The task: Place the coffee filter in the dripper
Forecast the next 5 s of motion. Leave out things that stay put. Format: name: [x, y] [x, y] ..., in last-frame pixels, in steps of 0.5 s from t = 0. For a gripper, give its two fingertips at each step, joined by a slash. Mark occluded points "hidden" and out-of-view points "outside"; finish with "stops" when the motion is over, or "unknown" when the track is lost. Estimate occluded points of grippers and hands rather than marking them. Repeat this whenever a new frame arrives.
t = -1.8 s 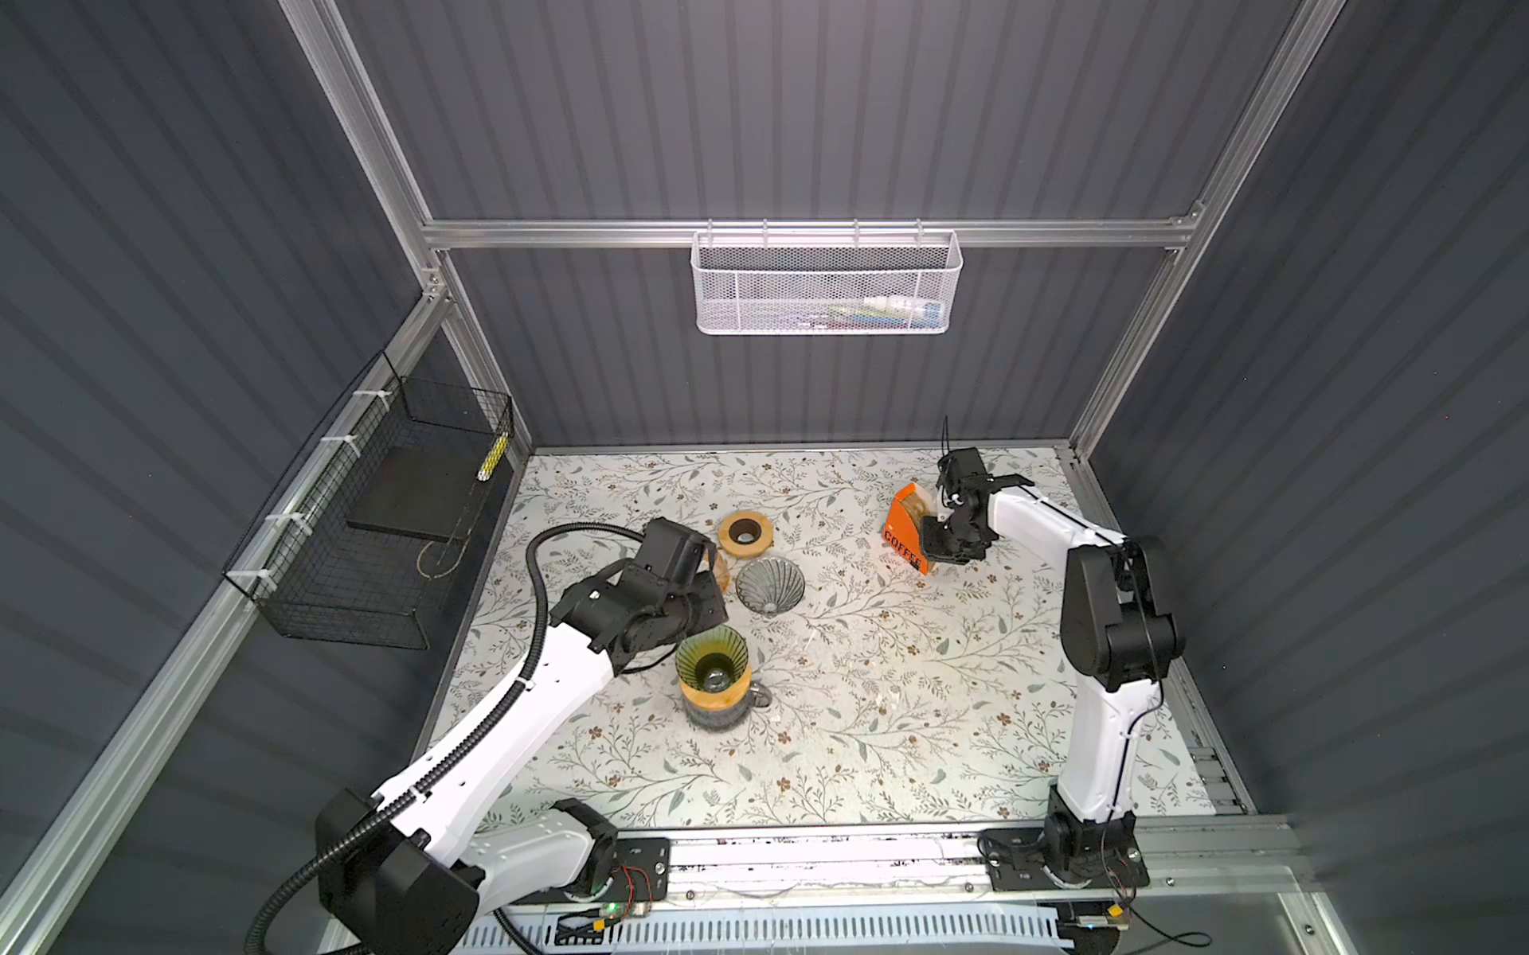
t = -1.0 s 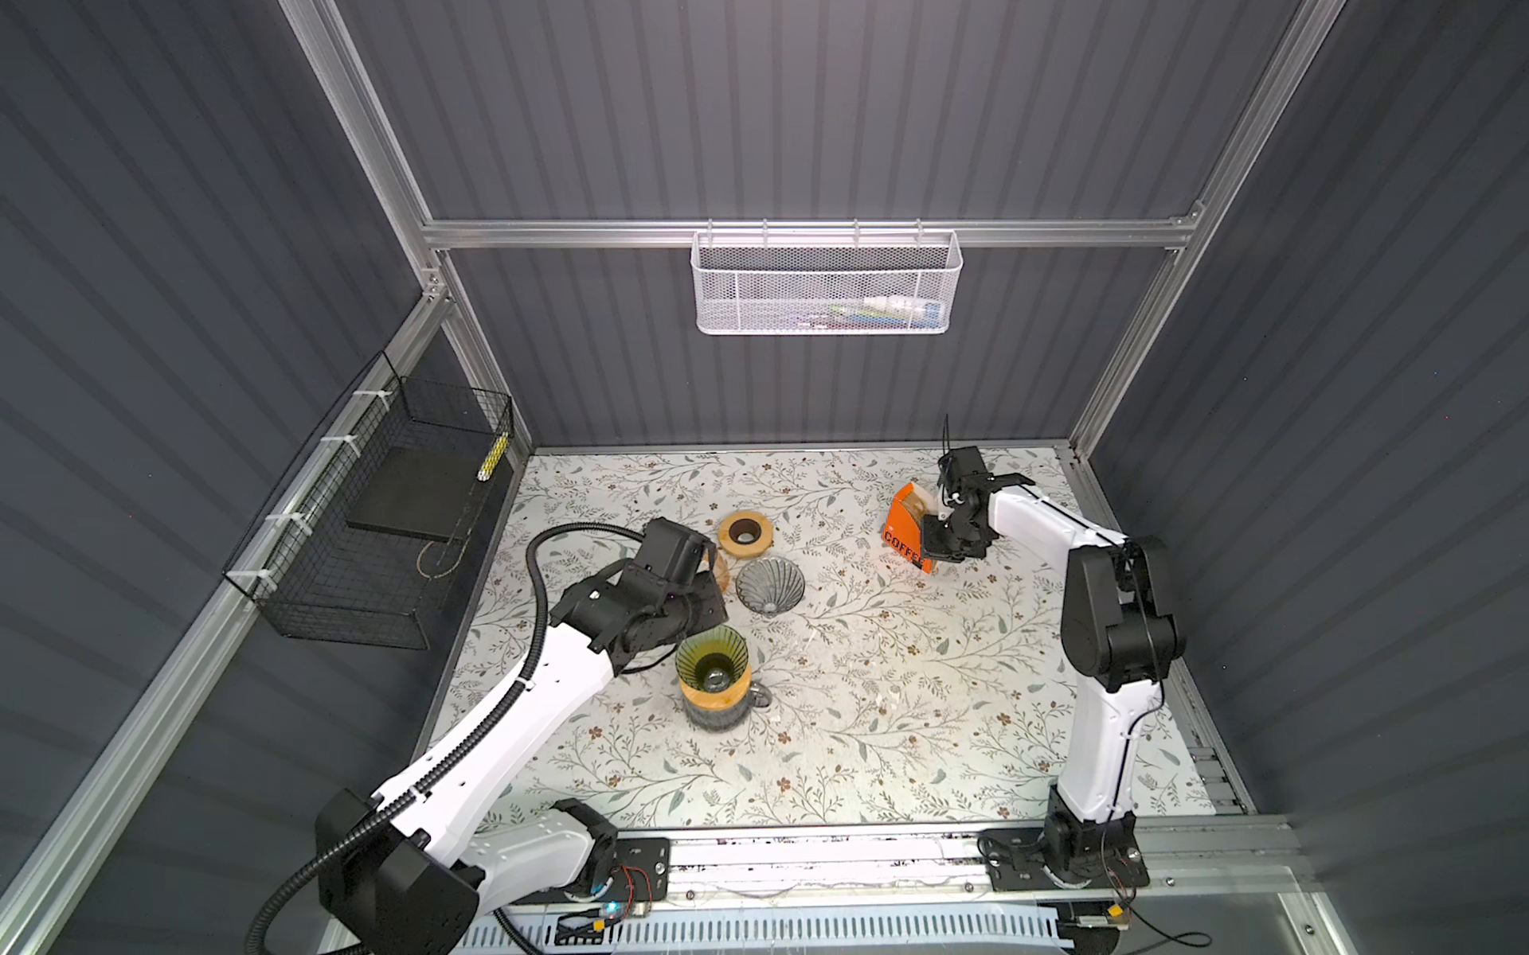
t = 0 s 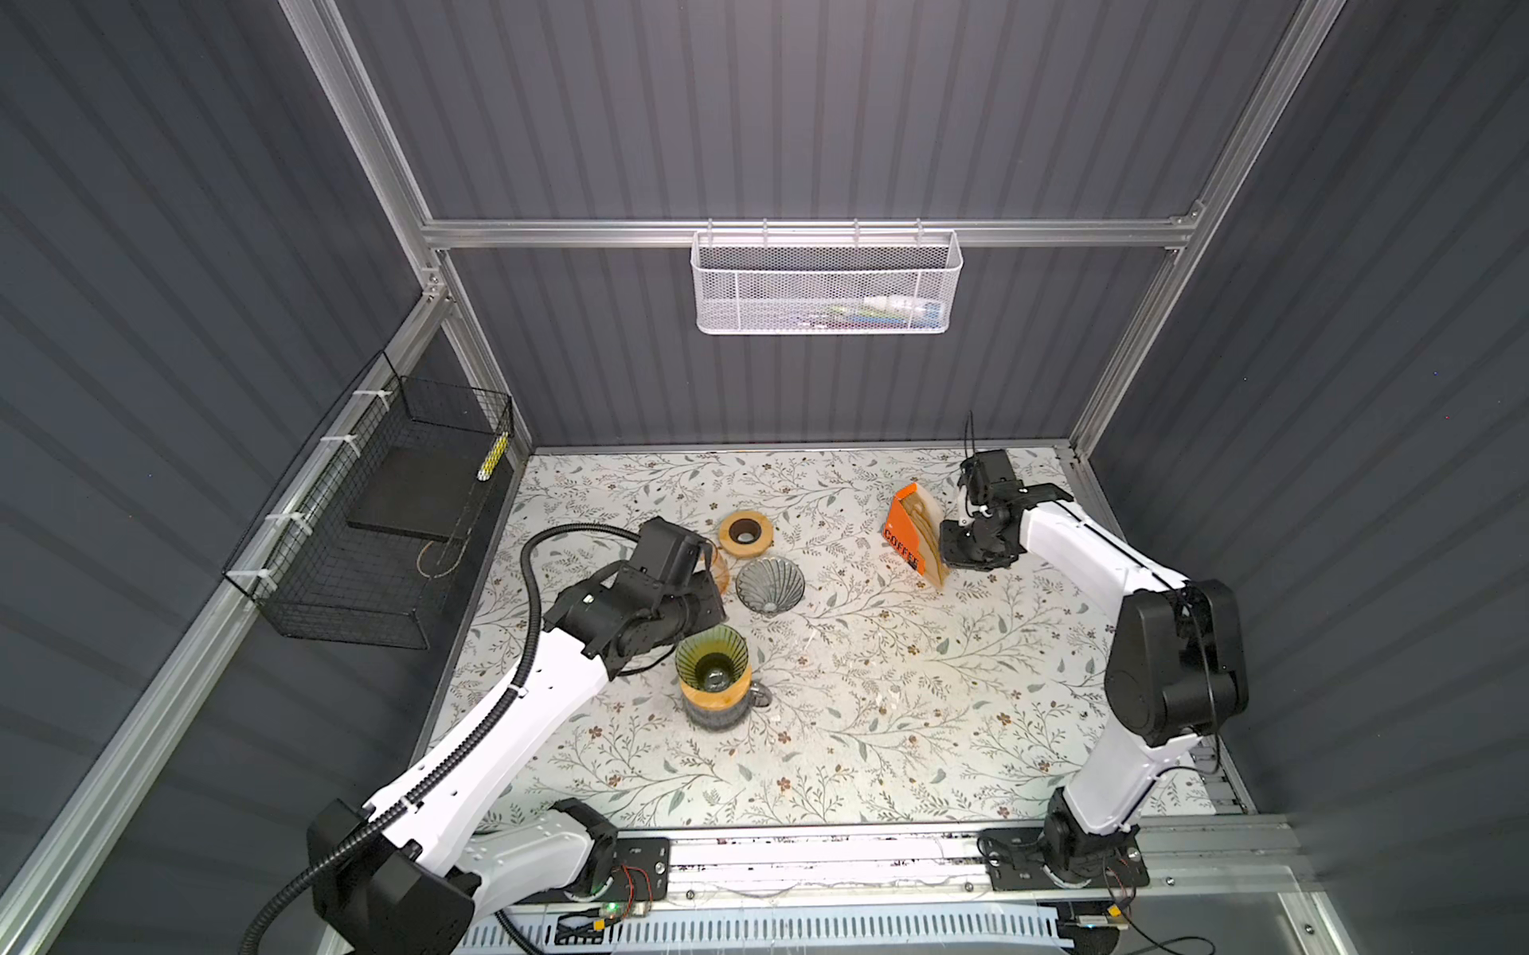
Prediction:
robot's right gripper: [944, 560]/[957, 561] [926, 557]/[935, 558] [923, 554]/[933, 555] [922, 547]/[932, 548] [920, 548]/[929, 549] [922, 548]/[927, 548] [925, 547]/[926, 547] [930, 540]/[931, 540] [935, 537]/[935, 537] [937, 543]/[938, 543] [923, 548]/[924, 548]

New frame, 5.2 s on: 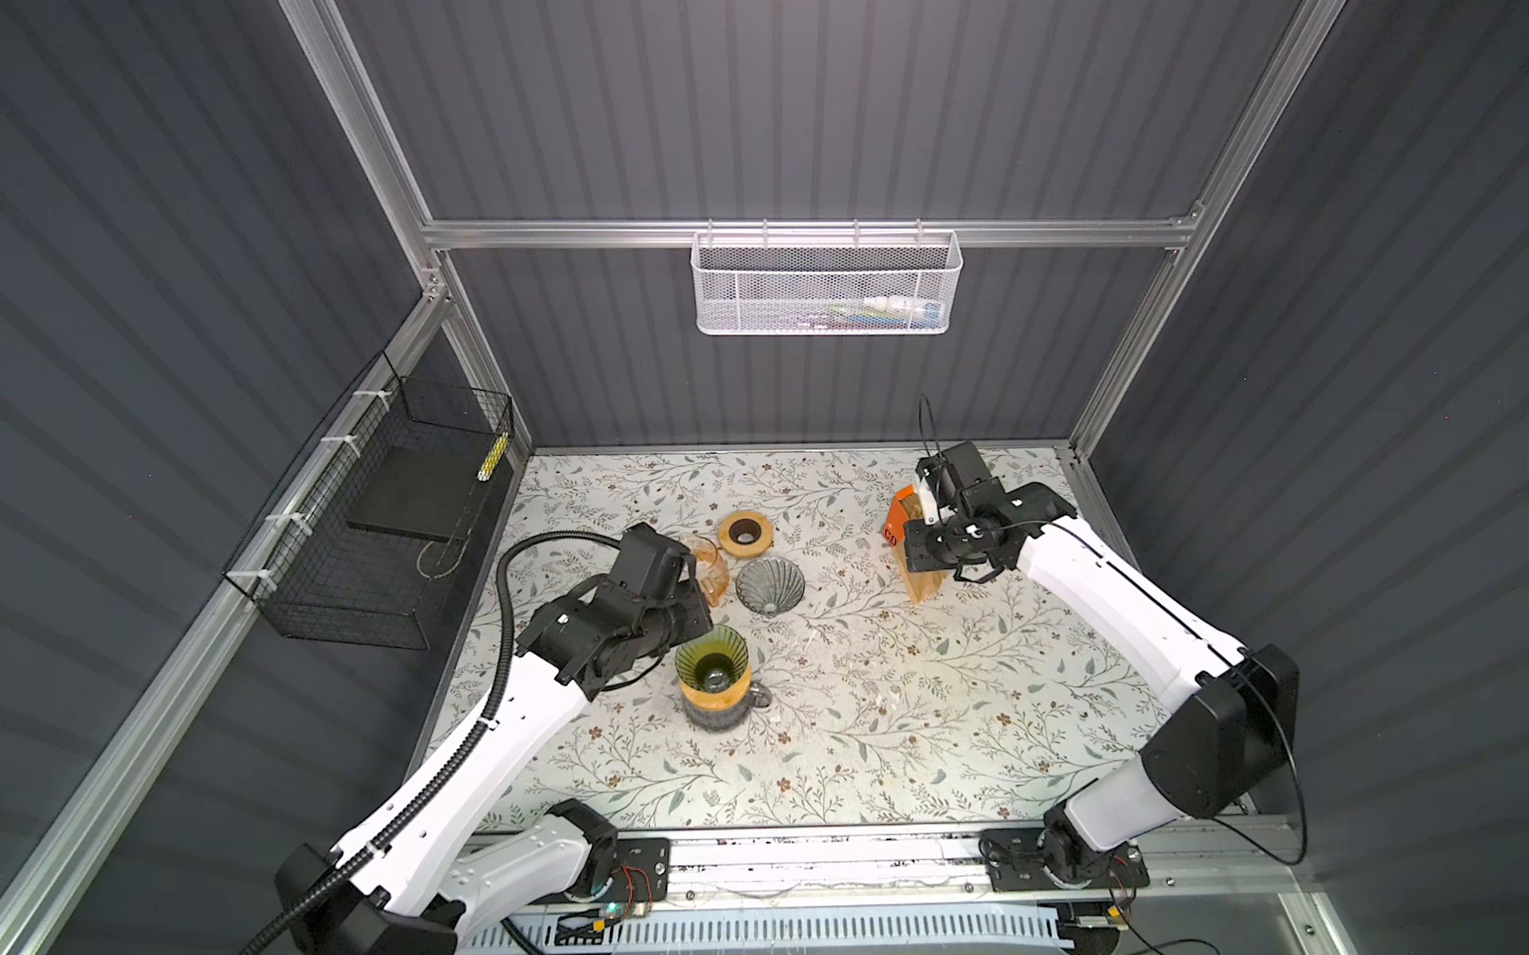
brown paper coffee filter: [920, 563] [883, 563] [834, 561] [773, 602] [748, 639] [746, 658] [738, 654] stops
robot's left gripper: [691, 608]/[702, 603] [656, 626]/[668, 621] [621, 641]/[637, 635] [584, 666]/[610, 655] [579, 669]/[606, 658] [584, 671]/[611, 661] [584, 667]/[612, 658] [635, 657]/[659, 651] [689, 633]/[710, 629] [716, 605]/[734, 601] [715, 619]/[732, 614]
robot's right gripper: [916, 552]/[917, 552] [887, 557]/[888, 557] [838, 542]/[839, 541] [766, 598]/[767, 597] [744, 634]/[744, 633] [728, 645]/[729, 645] [709, 649]/[721, 640] [727, 611]/[736, 606] [794, 583]/[805, 580] stops

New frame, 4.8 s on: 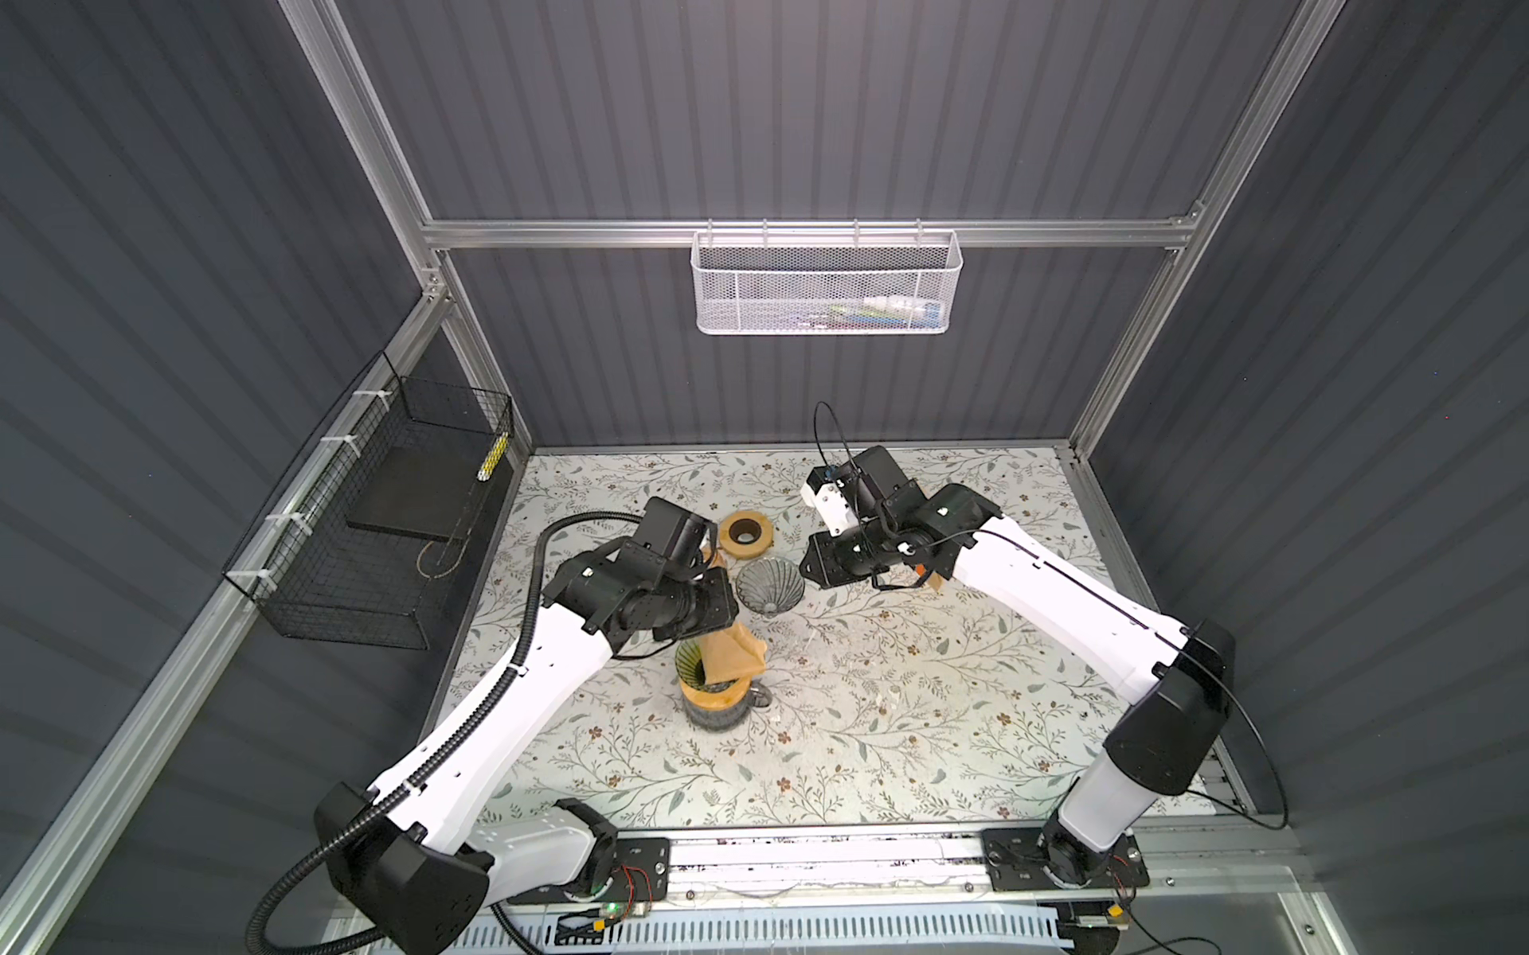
robot's left gripper: [720, 610]/[737, 606] [707, 623]/[725, 618] [698, 631]/[716, 626] [715, 608]/[732, 603] [705, 624]/[722, 618] [699, 633]/[716, 627] [697, 632]/[715, 627] [696, 635]/[714, 629] [693, 638]/[710, 632] [690, 647]/[703, 642] [687, 661]/[697, 658]
robot's right gripper: [801, 572]/[809, 570] [784, 582]/[794, 579] [761, 595]/[773, 590] [771, 598]/[782, 593] [763, 599]/[777, 593] [738, 626]/[752, 617] [728, 630]/[742, 621] [725, 640]/[738, 631] [728, 636]/[728, 636] stops

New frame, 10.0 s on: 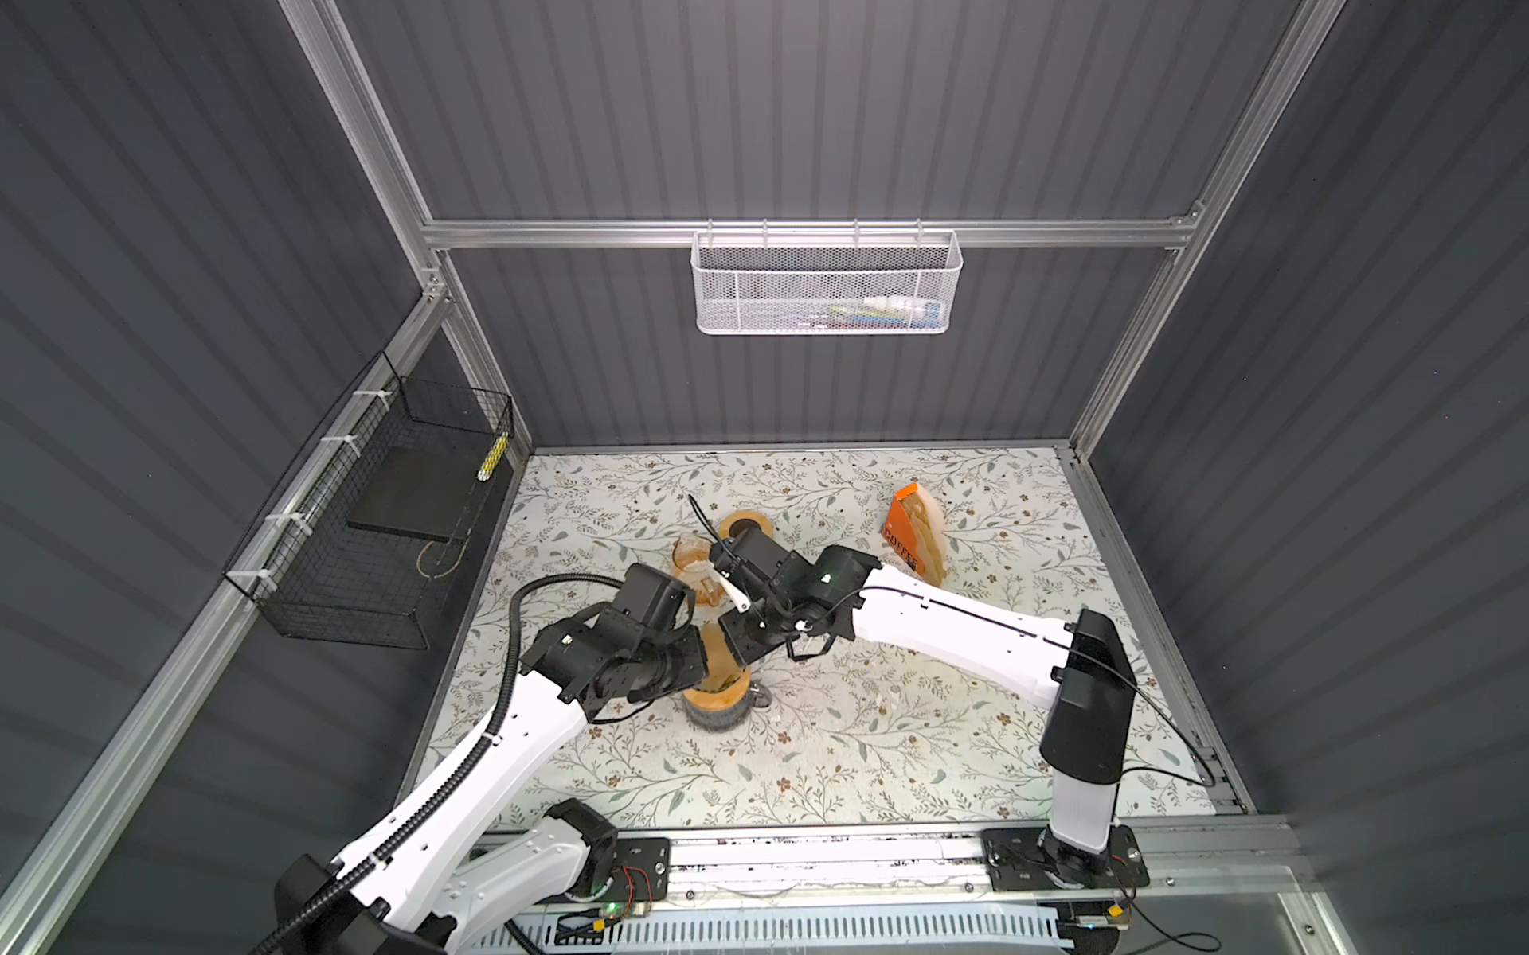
robot's left gripper: [693, 663]/[703, 660] [693, 663]/[703, 660] [689, 655]/[699, 651] [685, 654]/[695, 650] [685, 660]/[695, 657] [685, 660]/[695, 657] [685, 660]/[695, 656] [686, 659]/[696, 656] [685, 653]/[695, 650] [680, 647]/[690, 644] [686, 623]/[697, 620]

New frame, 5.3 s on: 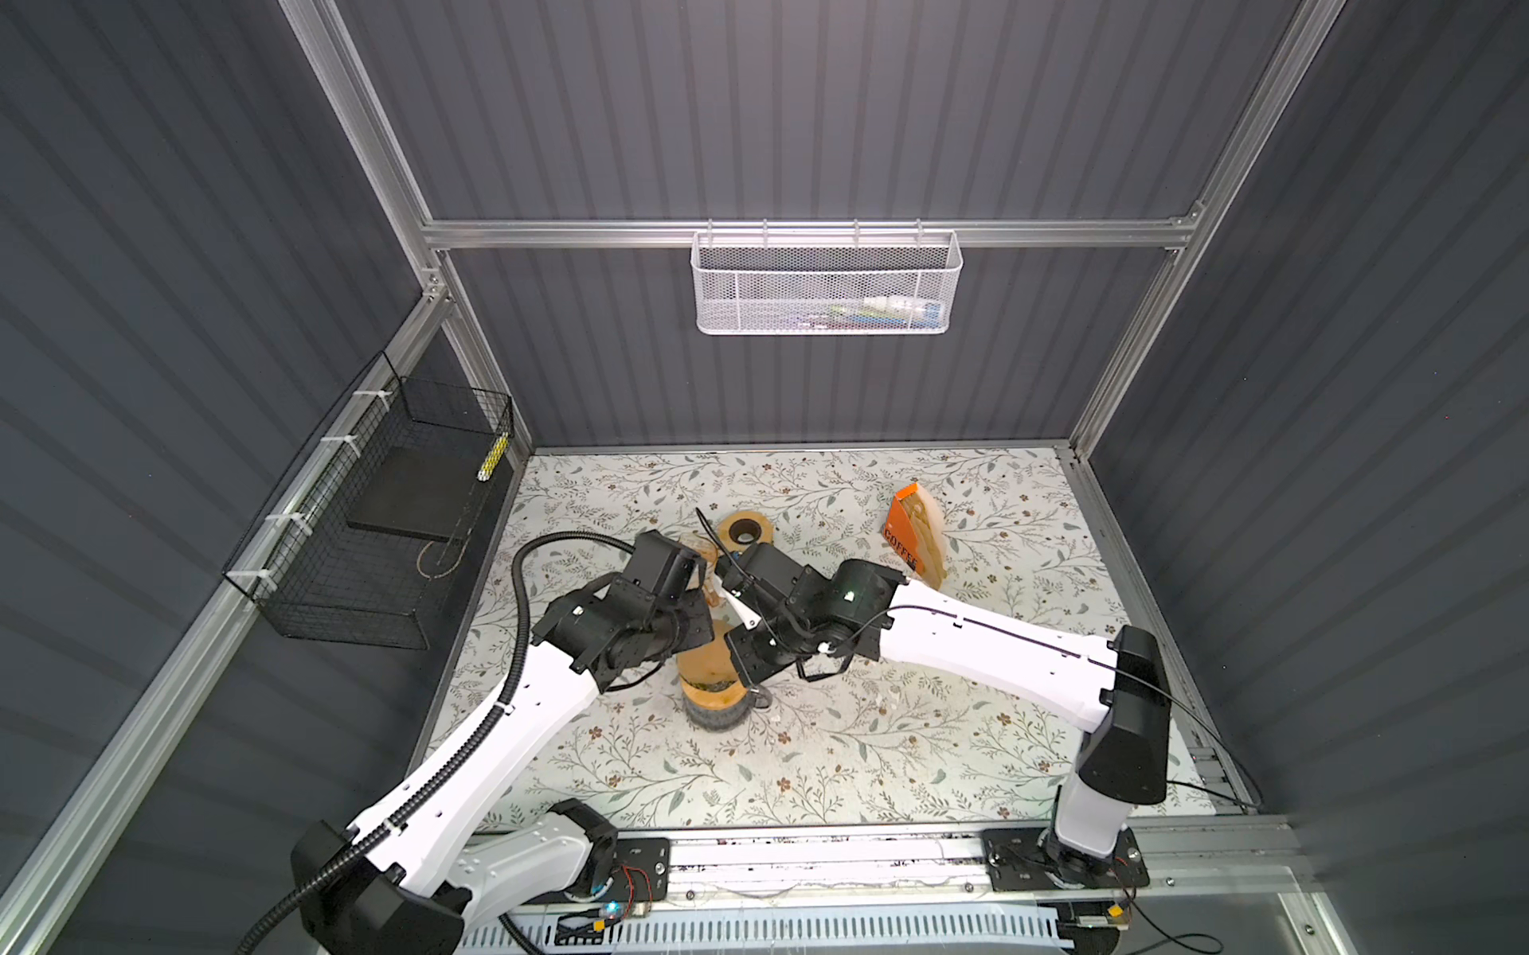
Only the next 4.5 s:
robot's left gripper: [688, 618]/[698, 615] [689, 620]/[700, 618] [690, 623]/[700, 620] [689, 625]/[700, 622] [688, 624]/[698, 621] [687, 623]/[697, 620] [687, 620]/[697, 617] [685, 616]/[696, 612] [666, 579]/[677, 574] [655, 553]/[665, 545]
robot's right gripper: [734, 661]/[736, 660] [729, 673]/[731, 671] [730, 678]/[732, 677] [729, 678]/[731, 677] [727, 678]/[730, 677] [727, 678]/[730, 676] [726, 676]/[733, 672] [726, 669]/[738, 663] [765, 574]/[778, 572] [749, 545]/[761, 543]

